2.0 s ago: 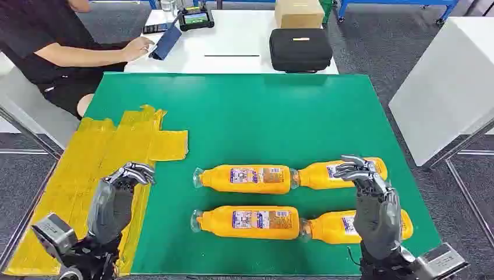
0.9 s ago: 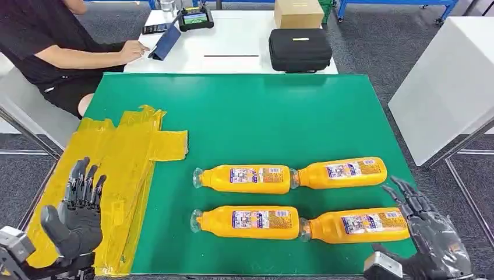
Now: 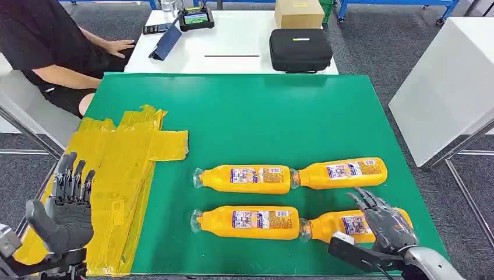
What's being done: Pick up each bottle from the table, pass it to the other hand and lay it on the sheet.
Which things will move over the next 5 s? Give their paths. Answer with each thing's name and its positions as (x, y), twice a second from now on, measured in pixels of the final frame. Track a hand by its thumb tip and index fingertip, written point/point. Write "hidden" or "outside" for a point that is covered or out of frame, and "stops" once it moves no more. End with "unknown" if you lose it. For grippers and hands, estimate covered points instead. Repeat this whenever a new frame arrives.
orange detergent bottle: (357, 227) (357, 227) (357, 227) (360, 229) (366, 236) (370, 245) (369, 254) (381, 233) (359, 198) (269, 117) (215, 106)
left robot hand: (32, 202)/(73, 153) (31, 200)/(72, 152) (28, 199)/(69, 151) (25, 199)/(66, 151) (22, 200)/(62, 153) (22, 200)/(62, 153) (22, 195)/(64, 151) (31, 194)/(67, 148) (75, 189)/(76, 140) (147, 171)/(134, 112) (170, 145)/(155, 92)
right robot hand: (343, 241)/(348, 193) (340, 237)/(347, 194) (350, 244)/(359, 205) (357, 250)/(367, 212) (360, 255)/(372, 218) (366, 262)/(379, 228) (368, 269)/(379, 237) (376, 262)/(397, 219) (347, 231)/(375, 185) (273, 160)/(291, 119) (231, 150)/(243, 108)
human hand on the left: (110, 78)/(118, 83) (110, 78)/(118, 83) (135, 41)/(143, 48) (151, 19)/(159, 28) (151, 20)/(159, 27) (148, 19)/(155, 26) (148, 19)/(155, 26) (148, 19)/(156, 28) (146, 19)/(154, 28) (150, 20)/(161, 28) (151, 21)/(160, 27)

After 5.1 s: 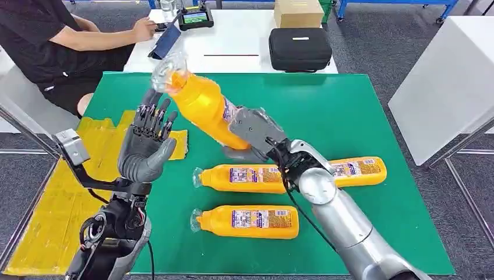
orange detergent bottle: (206, 108) (197, 118) (183, 128) (150, 135) (142, 136) (138, 140) (135, 147) (60, 167) (114, 184) (120, 198) (118, 210)
left robot hand: (172, 140)/(157, 88) (171, 138)/(152, 93) (171, 140)/(152, 97) (175, 157)/(165, 97) (174, 159)/(166, 101) (173, 160)/(162, 121) (170, 167)/(159, 130) (107, 165)/(79, 139) (108, 208)/(112, 163) (123, 218)/(129, 177) (123, 227)/(125, 187)
right robot hand: (225, 152)/(235, 109) (219, 158)/(228, 116) (209, 165)/(217, 122) (182, 172)/(188, 129) (178, 172)/(179, 125) (174, 175)/(176, 127) (171, 184)/(174, 135) (228, 159)/(241, 115) (255, 173)/(255, 130) (258, 213)/(252, 163) (261, 270)/(253, 211)

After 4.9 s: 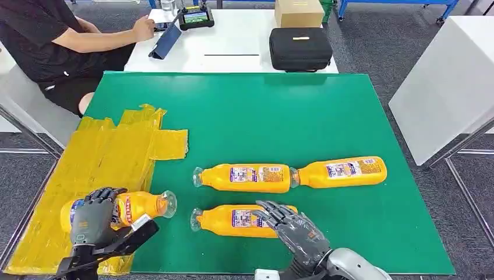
orange detergent bottle: (117, 211) (124, 206) (131, 201) (139, 196) (139, 196) (135, 198) (127, 159) (122, 74) (126, 67) (130, 63) (129, 63)
orange detergent bottle: (246, 222) (247, 222) (249, 221) (250, 221) (251, 221) (249, 220) (245, 218) (249, 211) (272, 182) (261, 148) (218, 143)
left robot hand: (123, 230)/(127, 190) (121, 216)/(116, 179) (119, 203)/(106, 168) (117, 190)/(96, 157) (113, 182)/(92, 152) (110, 175)/(89, 147) (112, 171)/(94, 145) (115, 167)/(103, 144) (108, 167)/(107, 149) (133, 163)/(130, 137) (159, 149)/(145, 120)
right robot hand: (261, 272)/(252, 212) (260, 262)/(256, 207) (259, 251)/(261, 201) (259, 241)/(266, 196) (260, 240)/(270, 201) (259, 240)/(272, 203) (257, 236)/(269, 201) (263, 233)/(275, 199) (282, 223)/(297, 183) (272, 197)/(290, 155) (242, 190)/(252, 145)
human hand on the left: (147, 15)/(156, 26) (146, 16)/(154, 26) (144, 17)/(152, 26) (143, 18)/(151, 26) (106, 82)/(112, 93) (101, 145)/(97, 161) (105, 143)/(104, 161) (104, 82)/(114, 101) (121, 84)/(135, 99) (129, 75)/(143, 89) (142, 34)/(152, 44)

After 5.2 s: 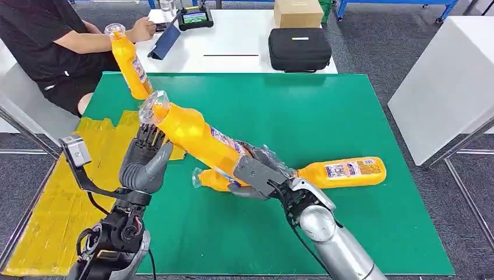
orange detergent bottle: (201, 142) (195, 143) (179, 133) (158, 122) (148, 129) (138, 136) (110, 149) (95, 170) (122, 185) (123, 191) (132, 194)
left robot hand: (170, 144)/(151, 113) (171, 144)/(150, 117) (179, 145)/(162, 111) (188, 145)/(176, 104) (182, 150)/(171, 113) (177, 154)/(166, 122) (159, 158)/(138, 127) (132, 180)/(108, 141) (123, 212)/(119, 167) (128, 215)/(124, 174) (134, 205)/(126, 168)
right robot hand: (229, 187)/(236, 142) (226, 189)/(232, 144) (214, 184)/(220, 135) (196, 179)/(203, 127) (189, 185)/(195, 134) (183, 192)/(187, 141) (183, 192)/(188, 148) (208, 172)/(216, 139) (238, 152)/(247, 120) (242, 152)/(249, 120) (249, 158)/(258, 127)
human hand on the left: (147, 17)/(156, 26) (147, 16)/(154, 26) (147, 17)/(155, 26) (147, 17)/(155, 25) (145, 16)/(153, 25) (144, 14)/(151, 24) (145, 14)/(154, 24) (142, 13)/(152, 24) (139, 12)/(147, 24) (142, 13)/(149, 24) (129, 17)/(137, 27)

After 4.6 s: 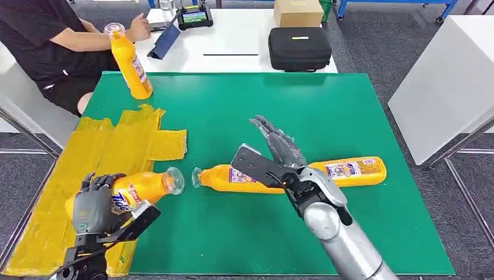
orange detergent bottle: (123, 193) (134, 194) (144, 196) (150, 196) (150, 196) (140, 196) (74, 160) (76, 107) (97, 61) (103, 56) (101, 55)
orange detergent bottle: (243, 179) (243, 176) (242, 174) (242, 172) (242, 172) (242, 173) (242, 174) (242, 177) (241, 180) (240, 178) (234, 158)
left robot hand: (129, 215)/(125, 176) (135, 202)/(126, 166) (141, 189)/(127, 156) (106, 157)/(91, 129) (85, 152)/(77, 118) (79, 149)/(73, 113) (78, 149)/(74, 113) (78, 151)/(75, 115) (78, 154)/(77, 118) (76, 158)/(80, 123) (77, 161)/(98, 139)
right robot hand: (242, 152)/(249, 120) (251, 159)/(260, 129) (260, 165)/(271, 138) (269, 175)/(284, 150) (265, 175)/(280, 147) (255, 177)/(268, 145) (254, 193)/(256, 156) (257, 201)/(257, 162) (260, 205)/(260, 167) (260, 202)/(261, 167) (259, 190)/(263, 152)
human hand on the left: (143, 13)/(149, 24) (126, 19)/(134, 28) (109, 24)/(119, 32) (79, 39)/(93, 47) (107, 139)/(114, 150) (105, 172)/(106, 192) (59, 181)/(50, 203) (73, 130)/(74, 150) (99, 77)/(108, 95) (99, 77)/(96, 96) (92, 93)/(87, 110)

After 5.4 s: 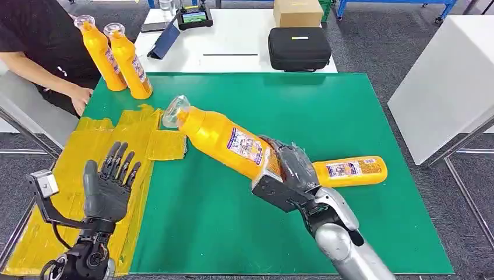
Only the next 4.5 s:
orange detergent bottle: (226, 142) (205, 142) (178, 148) (151, 150) (139, 156) (130, 166) (130, 177) (130, 188) (133, 193) (140, 192)
left robot hand: (91, 162)/(118, 143) (142, 167)/(149, 138) (170, 168)/(158, 131) (178, 160)/(165, 121) (172, 161)/(160, 130) (164, 168)/(151, 149) (152, 187)/(147, 158) (140, 207)/(142, 168) (138, 216)/(142, 171) (153, 210)/(149, 167)
right robot hand: (262, 186)/(260, 137) (242, 187)/(240, 138) (212, 196)/(217, 145) (190, 202)/(193, 149) (181, 206)/(183, 155) (174, 208)/(174, 163) (234, 191)/(235, 147) (295, 174)/(296, 130) (331, 166)/(335, 122) (330, 172)/(340, 128)
human hand on the left: (93, 91)/(88, 108) (93, 91)/(87, 108) (93, 92)/(88, 108) (99, 74)/(99, 85) (116, 40)/(125, 45) (137, 21)/(145, 26) (126, 42)/(133, 48) (114, 64)/(120, 70) (101, 80)/(105, 87) (84, 90)/(87, 97)

